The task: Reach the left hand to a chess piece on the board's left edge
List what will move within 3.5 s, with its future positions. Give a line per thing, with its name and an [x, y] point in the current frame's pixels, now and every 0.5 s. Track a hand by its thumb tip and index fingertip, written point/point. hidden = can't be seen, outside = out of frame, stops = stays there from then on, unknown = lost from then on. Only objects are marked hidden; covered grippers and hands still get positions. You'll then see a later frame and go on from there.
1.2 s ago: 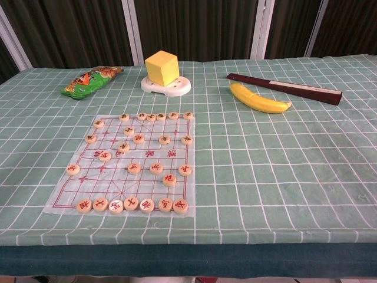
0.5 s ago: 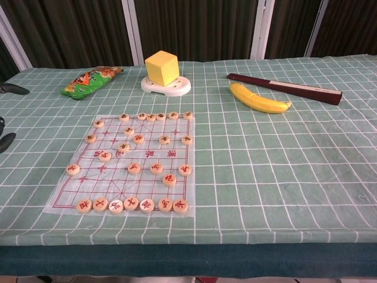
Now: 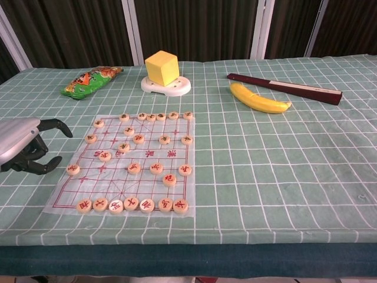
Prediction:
round wooden chess piece with red character: [73, 170] [73, 170] [73, 170] [73, 170] [72, 167] [74, 154] [77, 154] [80, 157]
left robot hand: [61, 158]/[71, 136] [71, 169]/[80, 149] [74, 175]/[82, 155] [71, 176]/[79, 159] [70, 173]/[75, 160] [72, 161]/[76, 148] [75, 160]/[80, 144] [78, 160]/[88, 130]

